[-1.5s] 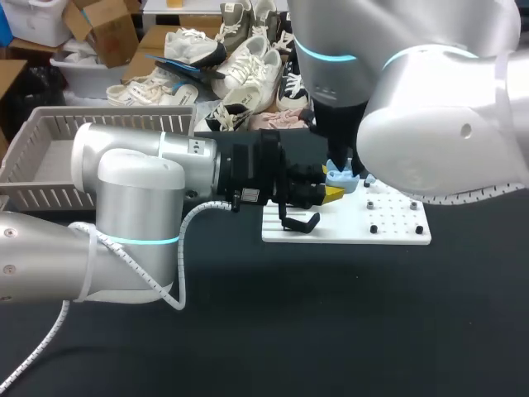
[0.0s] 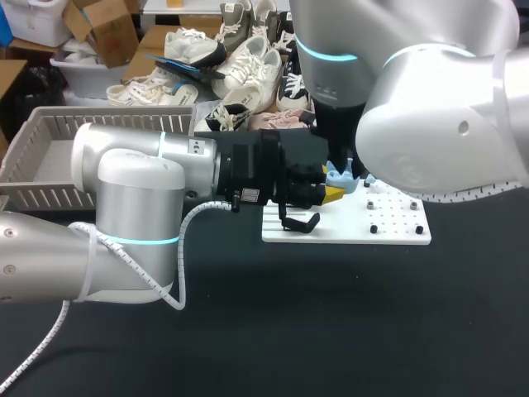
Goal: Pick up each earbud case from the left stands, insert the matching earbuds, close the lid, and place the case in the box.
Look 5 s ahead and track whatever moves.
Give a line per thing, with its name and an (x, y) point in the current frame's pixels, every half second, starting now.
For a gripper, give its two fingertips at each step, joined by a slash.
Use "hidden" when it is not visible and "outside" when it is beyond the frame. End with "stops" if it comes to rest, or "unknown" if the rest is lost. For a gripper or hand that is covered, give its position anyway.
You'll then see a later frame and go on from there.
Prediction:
robot's right gripper: (348, 172)/(356, 175) (347, 170)/(356, 173) (345, 172)/(354, 175) (348, 171)/(357, 174) (348, 172)/(357, 175) (348, 173)/(356, 176) (343, 169)/(357, 174) (365, 174)/(381, 177) (410, 206)/(427, 209) (406, 185)/(421, 188) (372, 169)/(387, 173)

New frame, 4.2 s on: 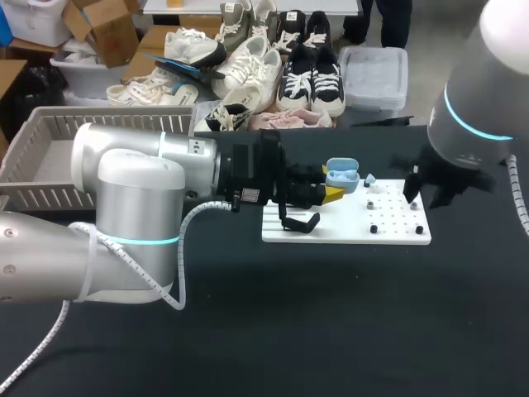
robot's right gripper: (414, 201)/(430, 205) (390, 174)/(404, 177) (367, 173)/(382, 177) (368, 178)/(383, 183) (367, 180)/(382, 185) (366, 181)/(380, 187) (366, 180)/(377, 185) (365, 180)/(378, 186) (365, 181)/(376, 186) (367, 182)/(373, 185) (367, 176)/(374, 179)

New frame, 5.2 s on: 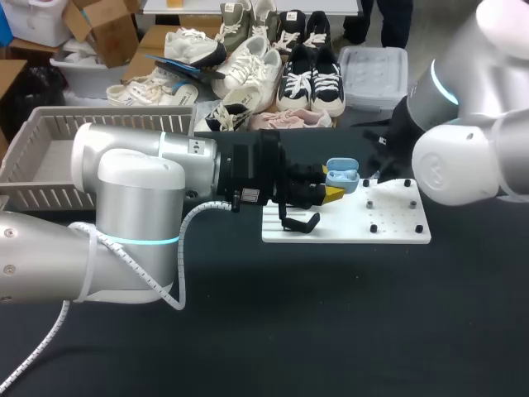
light blue earbud: (376, 175) (395, 188) (400, 201) hidden hidden (340, 170) (341, 171) (342, 173) stops
robot's right gripper: (371, 176)/(378, 179) (390, 188)/(398, 190) (395, 203)/(403, 204) (383, 210)/(392, 210) (358, 189)/(367, 187) (334, 165)/(342, 163) (336, 167)/(343, 164) (337, 167)/(344, 164) (337, 172)/(344, 169) stops

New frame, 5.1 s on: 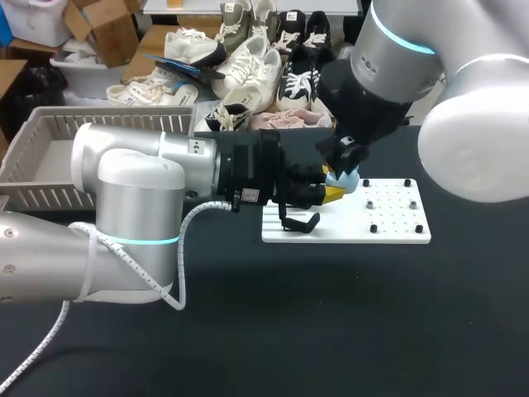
robot's right gripper: (336, 173)/(343, 170) (337, 177)/(344, 173) (339, 175)/(346, 172) (337, 175)/(345, 171) (336, 176)/(343, 173) (334, 177)/(342, 174) (330, 178)/(344, 171) (331, 177)/(345, 170) (329, 171)/(343, 163) (338, 137)/(354, 132) (334, 156)/(349, 152)

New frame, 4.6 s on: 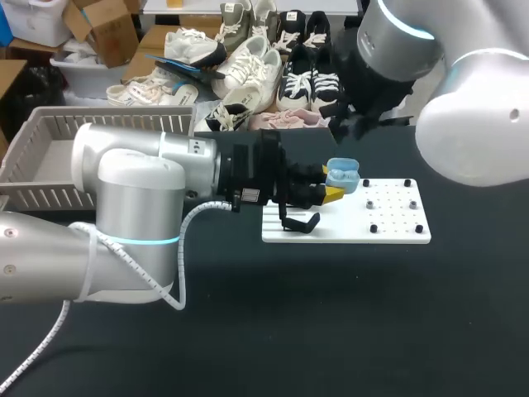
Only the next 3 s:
light blue earbud case: (342, 176) (342, 176) (343, 178) (330, 172) (265, 138) (187, 129) (141, 124)
robot's left gripper: (340, 180)/(342, 191) (340, 180)/(342, 191) (340, 180)/(342, 191) (335, 172)/(336, 184) (262, 133)/(264, 145) (161, 117)/(165, 127) (142, 135)/(144, 144)
robot's right gripper: (339, 140)/(355, 135) (335, 156)/(350, 153) (344, 159)/(360, 156) (358, 150)/(375, 150) (390, 162)/(408, 166) (377, 170)/(395, 175) (352, 177)/(369, 183)

